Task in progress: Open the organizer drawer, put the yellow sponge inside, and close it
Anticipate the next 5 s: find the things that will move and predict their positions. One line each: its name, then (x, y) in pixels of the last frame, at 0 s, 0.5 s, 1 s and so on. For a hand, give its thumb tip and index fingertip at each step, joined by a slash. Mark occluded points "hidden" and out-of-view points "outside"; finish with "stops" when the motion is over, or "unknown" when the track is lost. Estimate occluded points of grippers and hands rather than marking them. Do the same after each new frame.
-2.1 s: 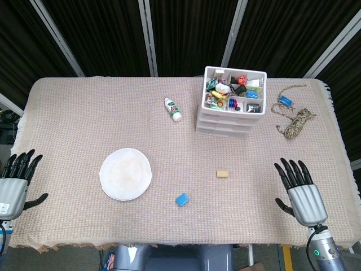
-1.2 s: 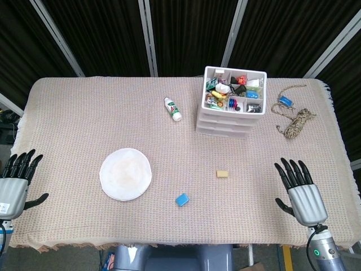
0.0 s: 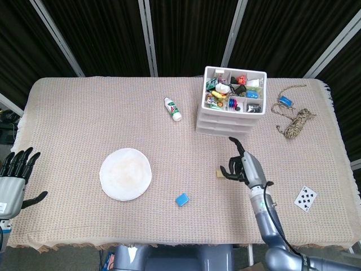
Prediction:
right robot hand: (221, 167)/(230, 138) (208, 152)/(218, 129) (209, 145)/(220, 124) (212, 137)/(222, 120) (213, 133)/(220, 120) (212, 133)/(218, 122) (211, 135)/(216, 124) (211, 144)/(216, 133) (214, 147)/(219, 130) (222, 143)/(226, 122) (231, 136)/(235, 116)

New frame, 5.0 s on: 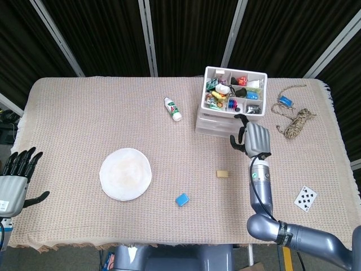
clear plastic organizer drawer: (230, 112) (230, 112) (230, 115) (230, 120) (230, 130) stops
right robot hand: (231, 136)/(235, 116) (231, 137)/(234, 120) (232, 139)/(234, 127) (232, 143)/(234, 133) (235, 153)/(236, 142) (236, 160)/(241, 139) (236, 173)/(240, 147) (234, 188)/(234, 166) (234, 185)/(234, 167) (229, 183)/(230, 167) (226, 180)/(227, 167)

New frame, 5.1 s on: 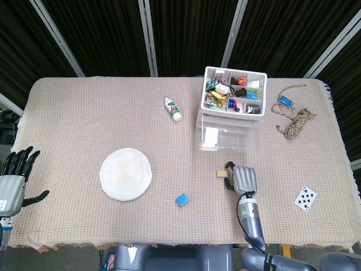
yellow sponge: (222, 174) (221, 174) (218, 174) (230, 163) (241, 135) (243, 134) (239, 145) (239, 145) (239, 145) (239, 145) (239, 136)
clear plastic organizer drawer: (230, 133) (230, 133) (230, 133) (230, 133) (230, 133) (230, 133) (230, 133) (230, 133) (230, 133) (230, 133) (230, 125)
right robot hand: (226, 179)/(226, 167) (225, 178)/(226, 169) (222, 178)/(223, 169) (234, 168)/(235, 158) (245, 141)/(247, 130) (248, 136)/(251, 120) (241, 151)/(240, 131) (235, 178)/(224, 157) (234, 184)/(223, 167) (232, 177)/(221, 158) (232, 168)/(222, 148)

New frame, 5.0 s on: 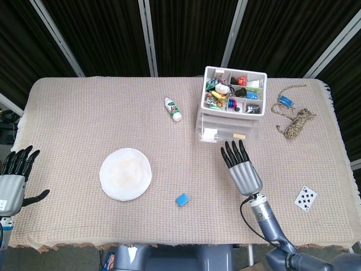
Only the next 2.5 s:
yellow sponge: (239, 136) (239, 127) hidden hidden hidden hidden
clear plastic organizer drawer: (230, 125) (230, 117) (230, 110) (230, 107) stops
right robot hand: (232, 168)/(222, 148) (231, 158)/(222, 138) (231, 149)/(223, 130) (231, 149)/(222, 129) (238, 166)/(231, 138) (250, 182)/(245, 146)

